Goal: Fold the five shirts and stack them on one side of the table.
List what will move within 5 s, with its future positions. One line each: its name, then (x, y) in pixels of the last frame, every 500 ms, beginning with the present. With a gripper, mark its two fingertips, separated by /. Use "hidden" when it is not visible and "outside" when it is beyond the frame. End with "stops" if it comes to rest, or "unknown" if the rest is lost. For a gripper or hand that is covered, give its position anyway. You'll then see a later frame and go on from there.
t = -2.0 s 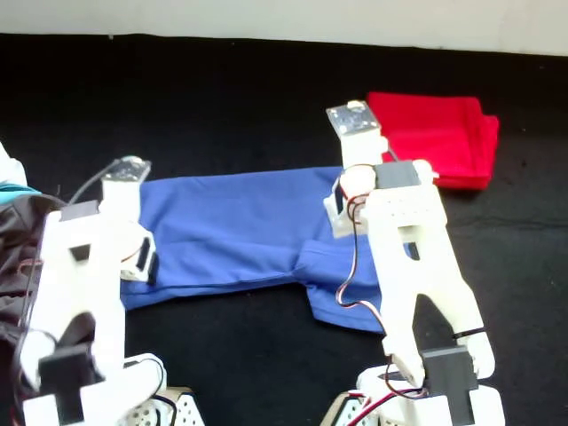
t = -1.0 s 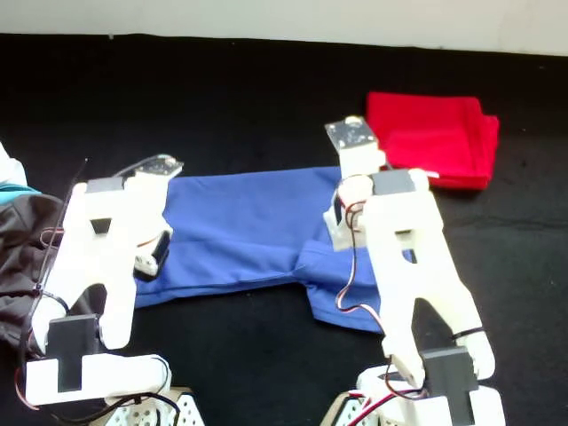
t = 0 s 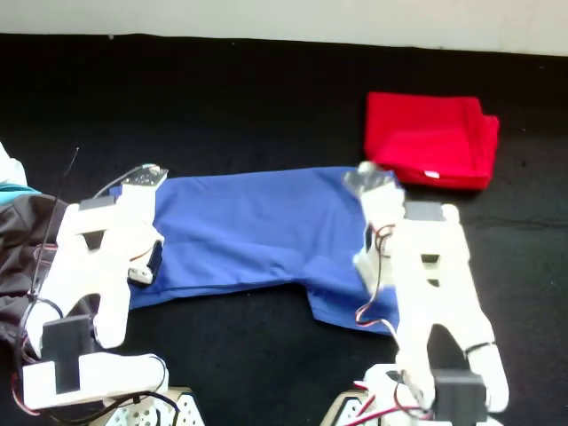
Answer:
left gripper: (142, 286)/(125, 282) (142, 286)/(125, 282) (142, 286)/(125, 282) (142, 286)/(125, 282) (142, 286)/(125, 282) (142, 283)/(125, 280) (142, 279)/(126, 275) (143, 274)/(126, 271) (137, 263)/(120, 261) (102, 248)/(84, 251) (39, 238)/(24, 245)
right gripper: (375, 290)/(386, 290) (338, 271)/(349, 267) (338, 303)/(347, 298) (336, 309)/(344, 305) (333, 316)/(340, 312) (339, 287)/(346, 284) (351, 235)/(358, 233) (363, 182)/(370, 182) (360, 162)/(371, 162) (350, 176)/(364, 175) (348, 209)/(363, 206)

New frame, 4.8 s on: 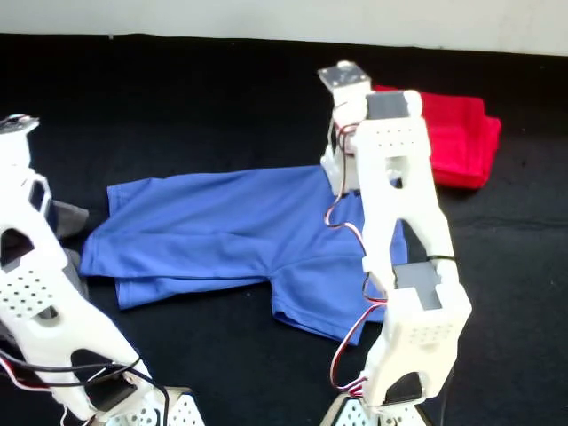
blue shirt: (251, 237) (251, 237) (251, 237) (256, 236) (261, 235) (264, 234) (264, 234) (256, 231) (244, 228) stops
dark gray shirt: (27, 268) (23, 277) (8, 279) (9, 280) (10, 281) (11, 282) (11, 282) (11, 282) (11, 282) (11, 282) hidden
left gripper: (57, 240)/(39, 246) (12, 236)/(2, 243) outside outside outside (122, 220)/(102, 224) (123, 215)/(109, 217) (108, 194)/(103, 195) (89, 180)/(81, 182) (87, 193)/(72, 197) (83, 202)/(67, 206)
right gripper: (347, 198)/(361, 196) (351, 225)/(365, 221) (352, 284)/(367, 281) (365, 282)/(379, 281) (378, 281)/(391, 280) (388, 280)/(400, 280) (387, 284)/(400, 284) (387, 288)/(399, 288) (376, 288)/(388, 288) (354, 294)/(367, 290) (348, 295)/(363, 290)

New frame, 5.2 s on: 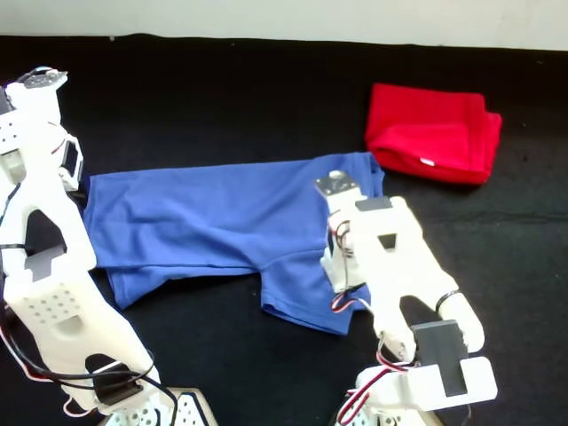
blue shirt: (240, 229) (240, 229) (240, 229) (244, 229) (252, 228) (260, 227) (261, 227) stops
left gripper: (83, 205)/(67, 209) (83, 205)/(67, 209) (83, 205)/(67, 209) (87, 213)/(70, 217) (93, 226)/(75, 229) (98, 239)/(81, 241) (110, 261)/(92, 261) (115, 276)/(99, 275) (115, 279)/(103, 277) (115, 281)/(106, 280) (118, 292)/(111, 291)
right gripper: (348, 292)/(363, 287) (354, 289)/(368, 285) (350, 288)/(360, 284) (358, 283)/(365, 280) (378, 275)/(384, 274) (398, 267)/(403, 268) (399, 267)/(405, 268) (400, 267)/(406, 268) (401, 268)/(406, 268) stops

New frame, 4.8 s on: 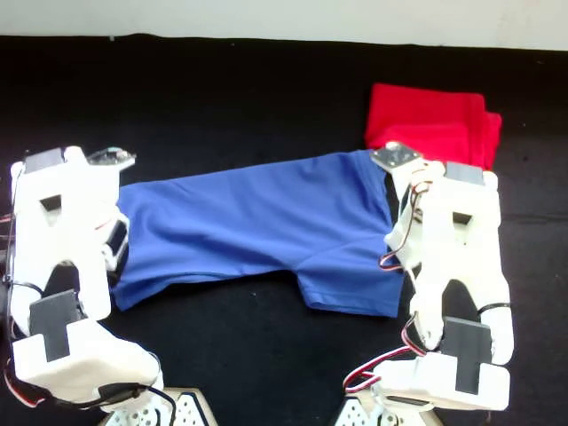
blue shirt: (264, 228) (265, 228) (263, 230) (258, 218) (252, 205) (248, 199) (248, 200) (244, 202) stops
left gripper: (115, 283)/(108, 281) (120, 296)/(114, 294) (119, 268)/(113, 266) (122, 237)/(116, 237) (125, 207)/(119, 207) (124, 196)/(111, 197) (125, 240)/(108, 239) (117, 256)/(100, 253) stops
right gripper: (401, 268)/(406, 269) (406, 267)/(412, 268) (400, 241)/(406, 241) (378, 216)/(384, 216) (356, 191)/(362, 190) (340, 173)/(351, 172) (344, 158)/(359, 156) (335, 201)/(350, 197) (330, 238)/(345, 233) (324, 268)/(340, 261) (308, 288)/(325, 279)

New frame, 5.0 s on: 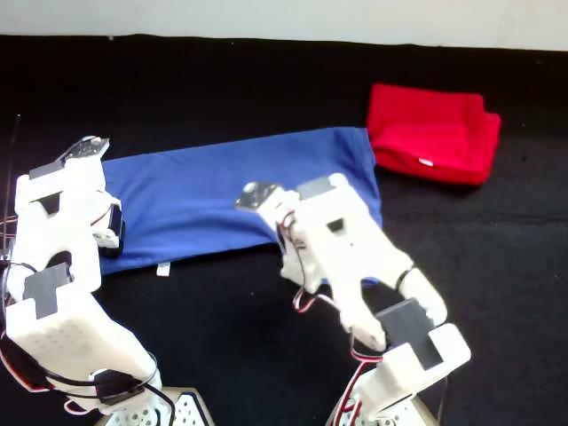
blue shirt: (243, 202) (243, 202) (242, 202) (236, 198) (229, 194) stops
left gripper: (116, 257)/(99, 255) (116, 257)/(99, 255) (116, 257)/(99, 255) (116, 257)/(99, 255) (116, 257)/(99, 255) (116, 257)/(99, 255) (116, 257)/(99, 255) (116, 257)/(99, 255) (105, 257)/(87, 257) (100, 251)/(79, 253) (116, 233)/(90, 237)
right gripper: (308, 288)/(325, 279) (305, 283)/(320, 275) (313, 266)/(321, 262) (311, 233)/(317, 230) (305, 196)/(311, 193) (326, 171)/(338, 168) (329, 177)/(343, 174) (339, 182)/(353, 180) (356, 169)/(369, 168) (368, 190)/(382, 189) (379, 265)/(394, 265)

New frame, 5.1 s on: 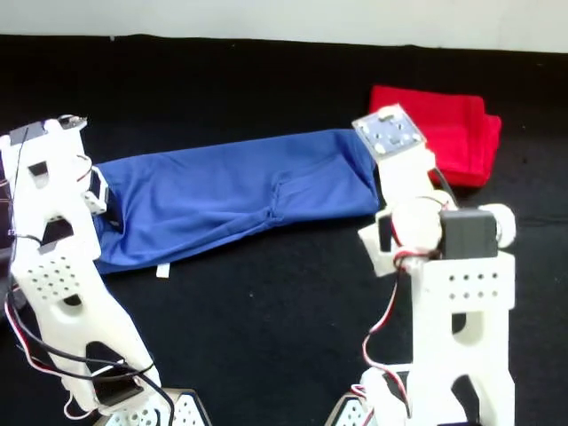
blue shirt: (231, 193) (226, 194) (158, 209) (190, 201) (222, 193) (234, 189) stops
left gripper: (120, 230)/(92, 233) (104, 232)/(98, 233) (26, 231)/(20, 234) (123, 207)/(117, 208) (220, 183)/(214, 183) (269, 162)/(264, 160) (259, 175)/(253, 172) (292, 215)/(285, 211) (278, 185)/(263, 180) (276, 170)/(259, 164) (283, 163)/(266, 157)
right gripper: (382, 280)/(396, 280) (379, 299)/(393, 299) (389, 312)/(401, 313) (385, 328)/(397, 328) (381, 343)/(392, 342) (379, 349)/(390, 348) stops

